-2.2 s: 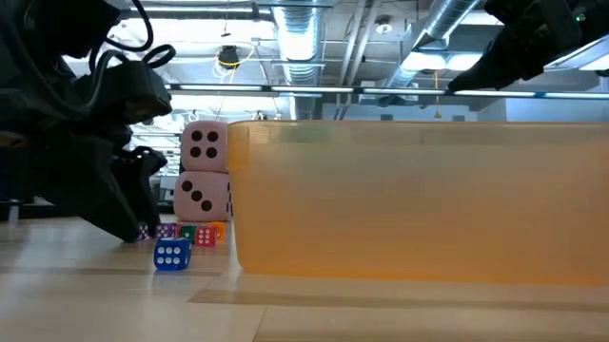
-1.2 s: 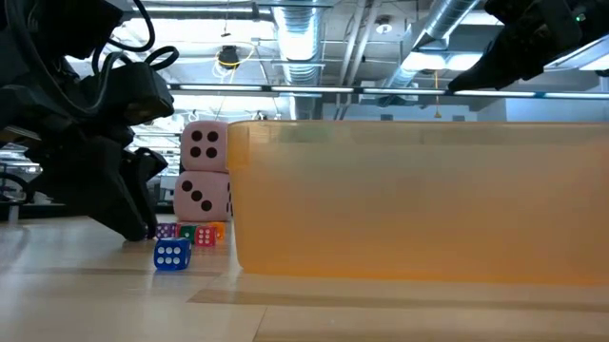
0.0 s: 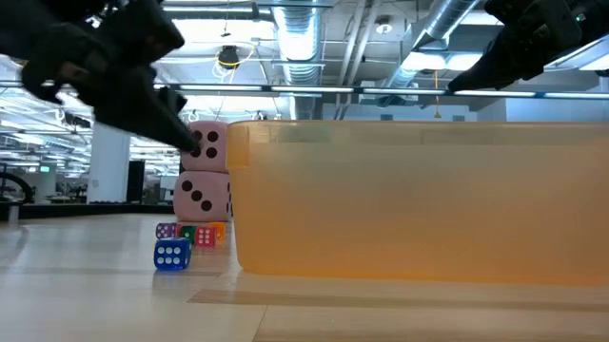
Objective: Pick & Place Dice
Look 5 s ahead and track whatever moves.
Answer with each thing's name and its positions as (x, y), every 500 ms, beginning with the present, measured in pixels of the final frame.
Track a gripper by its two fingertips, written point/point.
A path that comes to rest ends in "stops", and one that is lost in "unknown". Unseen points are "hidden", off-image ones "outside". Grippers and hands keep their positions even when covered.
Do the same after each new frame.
robot's left gripper: (203, 147)/(200, 146) (233, 148)/(232, 148) (275, 77)/(276, 75) (324, 111)/(327, 109) (350, 145)/(353, 144) (341, 167)/(343, 166) (346, 158)/(350, 155) (355, 138)/(359, 134) (332, 99)/(335, 93) (276, 64)/(276, 56) (258, 75)/(257, 68)

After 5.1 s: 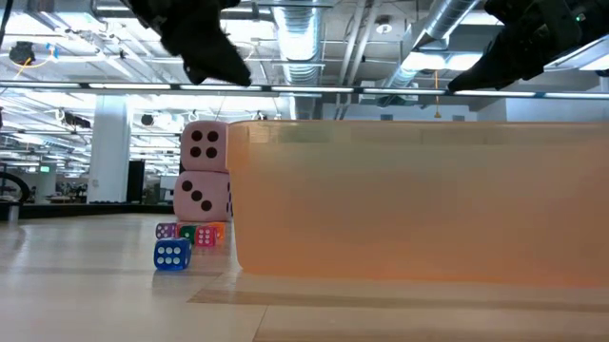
small orange die: (216, 231) (216, 231) (216, 231) (216, 231) (216, 231) (216, 230) (221, 230) (231, 232) (231, 232) (231, 232) hidden
small green die: (188, 235) (188, 235) (188, 235) (188, 235) (188, 235) (188, 235) (188, 235) (188, 235) (188, 235) (184, 235) (173, 236)
robot's left gripper: (248, 85)/(247, 78) (227, 90)/(221, 81) (232, 98)/(226, 82) (221, 190)/(207, 187) (229, 199)/(220, 198) (232, 203)/(225, 201) (222, 220)/(216, 219) (228, 216)/(221, 214) (235, 209)/(223, 209) (244, 231)/(234, 235) (240, 233)/(232, 237)

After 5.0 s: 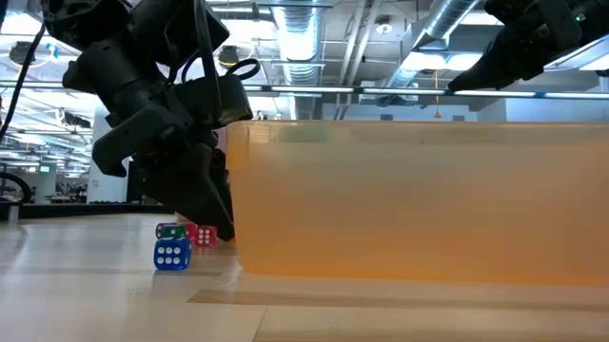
robot's left gripper: (240, 233)/(232, 237) (238, 234)/(233, 236) (237, 235)/(234, 236) (236, 235)/(234, 236) (245, 183)/(243, 182) (295, 91)/(295, 88) (326, 108)/(328, 106) (329, 159)/(331, 158) (324, 165)/(328, 164) (327, 150)/(331, 148) (315, 99)/(318, 95)

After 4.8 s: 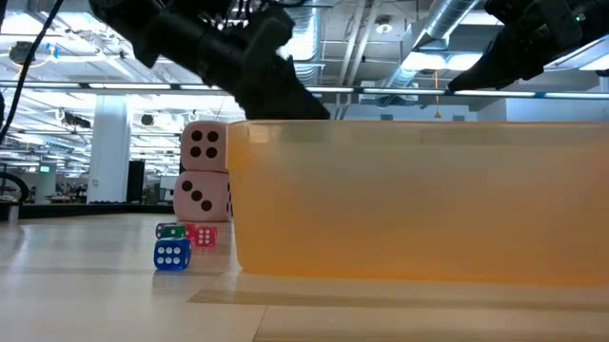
robot's left gripper: (325, 118)/(328, 114) (297, 92)/(298, 88) (267, 117)/(265, 116) (225, 140)/(220, 138) (185, 168)/(178, 164) (201, 166)/(190, 160) (192, 168)/(175, 160) (192, 211)/(175, 211) (187, 219)/(172, 220) (182, 232)/(169, 233) (180, 233)/(169, 234)

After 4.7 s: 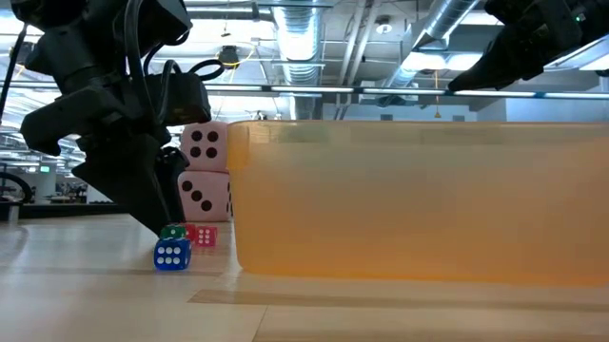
robot's left gripper: (182, 232)/(169, 233) (178, 234)/(170, 234) (176, 234)/(171, 234) (198, 225)/(194, 225) (222, 210)/(221, 210) (271, 107)/(272, 105) (290, 93)/(291, 91) (316, 116)/(318, 114) (331, 153)/(333, 151) (330, 150)/(335, 146) (335, 139)/(340, 134)

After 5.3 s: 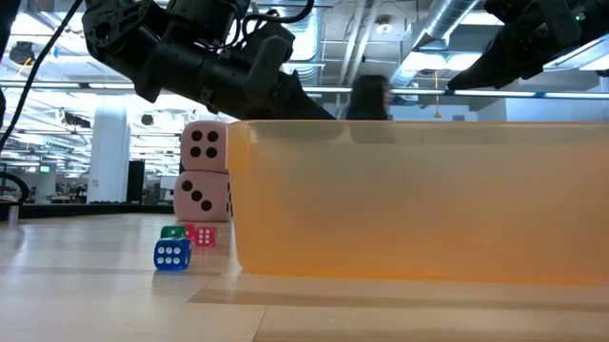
robot's left gripper: (338, 132)/(342, 128) (334, 105)/(335, 103) (270, 64)/(270, 64) (210, 48)/(210, 48) (178, 34)/(178, 34) (158, 34)/(158, 34) (151, 41)/(151, 41) (151, 47)/(151, 47) (151, 48)/(151, 48) stops
robot's right gripper: (449, 86)/(449, 86) (450, 87)/(450, 87) (450, 87)/(450, 87) (450, 87)/(450, 87) (443, 72)/(443, 72) (442, 68)/(442, 68) (441, 65)/(441, 65) (439, 60)/(439, 60) (417, 62)/(417, 62) (398, 95)/(398, 95) (400, 127)/(400, 127)

